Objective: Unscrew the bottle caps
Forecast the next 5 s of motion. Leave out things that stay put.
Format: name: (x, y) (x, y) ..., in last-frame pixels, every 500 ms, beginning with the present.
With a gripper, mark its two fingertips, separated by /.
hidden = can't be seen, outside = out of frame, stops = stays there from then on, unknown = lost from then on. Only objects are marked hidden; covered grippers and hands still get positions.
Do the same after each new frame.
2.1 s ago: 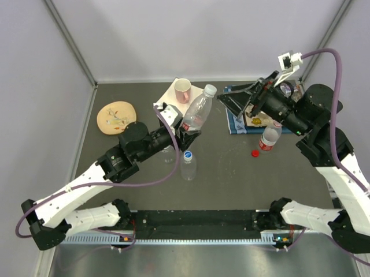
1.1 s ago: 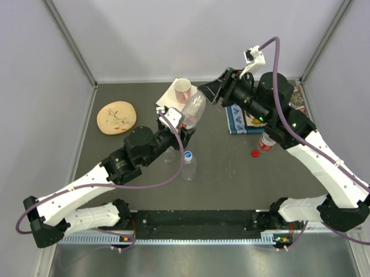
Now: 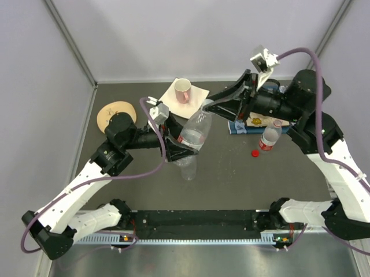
clear bottle with red label: (194, 134) (193, 157) (195, 155) (188, 147) (179, 138) (169, 131) (168, 134) (168, 136) stops
white bottle cap: (208, 104) (218, 136) (221, 137) hidden hidden hidden hidden hidden (230, 162) (232, 162) (234, 163)
robot's left gripper: (197, 138)/(199, 151) (198, 159)/(190, 171) (200, 158)/(192, 170) (203, 145)/(200, 156) (179, 131)/(183, 146) (172, 133)/(178, 147) (169, 134)/(175, 149) (170, 136)/(177, 151) stops
robot's right gripper: (204, 106)/(205, 101) (215, 140)/(212, 132) (219, 146)/(216, 138) (239, 115)/(242, 108) (231, 144)/(235, 142) (229, 158)/(233, 157) (228, 156)/(233, 156) (228, 156)/(233, 156) (227, 159)/(235, 159) (228, 159)/(235, 159) (231, 157)/(241, 157)

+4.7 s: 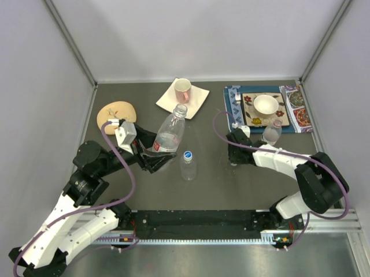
clear bottle with red label: (169, 137) (169, 137) (182, 133) (189, 131) (190, 131) (195, 130) (214, 119) (234, 135) (237, 134) stops
robot's left gripper: (170, 137)/(177, 152) (170, 138)/(177, 152) (179, 136)/(186, 149) (188, 134)/(193, 147) (189, 134)/(195, 147) (190, 133)/(196, 147) (167, 122)/(182, 138) (151, 127)/(169, 141) (152, 130)/(169, 144) (154, 131)/(171, 145) (156, 131)/(172, 145)
robot's right gripper: (232, 159)/(239, 160) (228, 146)/(240, 147) (226, 98)/(241, 95) (201, 105)/(212, 98) (199, 107)/(206, 102) (200, 109)/(204, 107) (228, 96)/(234, 95) (235, 117)/(242, 116) (240, 116)/(247, 116) stops

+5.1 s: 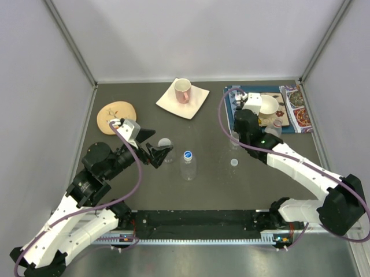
robot's left gripper: (156, 131)/(173, 145) (157, 132)/(173, 146) (157, 132)/(174, 146) (157, 132)/(174, 146) (158, 132)/(174, 147) (158, 133)/(175, 147) (159, 133)/(175, 147) (142, 127)/(163, 133) (126, 133)/(149, 133) (124, 137)/(147, 137) (125, 138)/(147, 139)
robot's right gripper: (240, 118)/(247, 119) (237, 124)/(249, 124) (235, 124)/(250, 124) (237, 123)/(249, 123) (236, 123)/(250, 123) (236, 123)/(250, 123) (235, 119)/(255, 119) (218, 104)/(239, 99) (179, 156)/(196, 142) (178, 160)/(191, 150) (184, 156)/(188, 153)

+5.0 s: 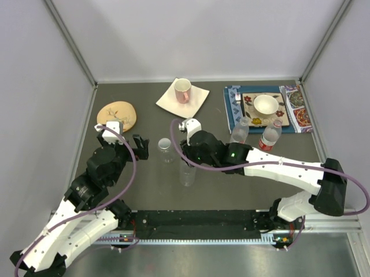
clear unlabelled bottle: (187, 171) (199, 126) (196, 132) (193, 132) (194, 136) (199, 127) (195, 120) (193, 119) (193, 119) (193, 127) (193, 143)
blue and white bottle cap: hidden hidden hidden hidden hidden (216, 107) (207, 100) (205, 98) (204, 99) (206, 105) (209, 118)
robot's left gripper: (125, 138)/(147, 139) (133, 116)/(156, 118) (183, 112)/(186, 123) (193, 131)/(194, 148) (198, 138)/(199, 150) (196, 132)/(203, 144) (184, 124)/(197, 134) (182, 123)/(195, 132) (183, 124)/(196, 133) (181, 126)/(194, 136) (197, 142)/(198, 155)
robot's right gripper: (184, 156)/(189, 153) (205, 108)/(211, 106) (212, 111)/(216, 111) (208, 110)/(210, 108) (207, 111)/(210, 109) (213, 101)/(224, 98) (211, 90)/(223, 92) (203, 92)/(214, 93) (202, 93)/(209, 94) (200, 97)/(204, 97) (204, 114)/(205, 108)

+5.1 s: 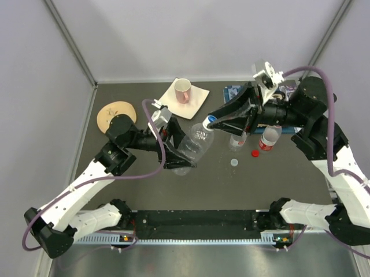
clear unlabelled bottle: (193, 148) (195, 147) (196, 145) (195, 133) (194, 121) (193, 123) (193, 135) (193, 148) (192, 156) (195, 147) (201, 132)
blue and white bottle cap: (210, 121) (214, 122) (215, 121) (210, 111) (205, 100) (204, 102) (207, 114) (210, 125) (212, 135) (215, 123) (218, 106)
robot's left gripper: (200, 150)/(197, 164) (199, 167)/(190, 178) (201, 144)/(200, 158) (193, 125)/(203, 136) (183, 120)/(197, 129) (182, 120)/(196, 129) (187, 125)/(198, 136) (201, 150)/(196, 164) (200, 161)/(190, 173) (204, 149)/(199, 161) (202, 134)/(206, 147)
robot's right gripper: (207, 124)/(207, 117) (214, 144)/(211, 137) (210, 141)/(209, 116) (210, 97)/(225, 88) (201, 92)/(218, 92) (203, 94)/(208, 94) (202, 99)/(205, 98) (208, 126)/(207, 120) (210, 142)/(208, 134) (211, 144)/(206, 119) (213, 99)/(226, 86)

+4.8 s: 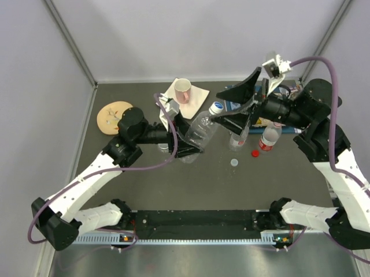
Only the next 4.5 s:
clear unlabelled bottle: (199, 134) (201, 126) (196, 118) (195, 117) (194, 119) (194, 133) (194, 153) (194, 157) (197, 153) (195, 140)
blue and white bottle cap: (217, 107) (219, 105) hidden (205, 97) (205, 97) (208, 102) (215, 131) (215, 138) (229, 154) (233, 146)
robot's left gripper: (204, 138)/(204, 150) (195, 125)/(205, 136) (187, 122)/(199, 130) (186, 122)/(199, 130) (186, 123)/(199, 132) (199, 134)/(201, 147) (202, 158)/(192, 169) (202, 161)/(191, 173) (201, 162)/(191, 174) (204, 149)/(201, 160)
robot's right gripper: (210, 116)/(217, 95) (211, 90)/(229, 89) (201, 93)/(216, 94) (204, 93)/(208, 93) (202, 95)/(206, 95) (203, 105)/(205, 101) (211, 137)/(209, 131) (212, 145)/(209, 139) (220, 154)/(216, 147) (230, 144)/(228, 136)

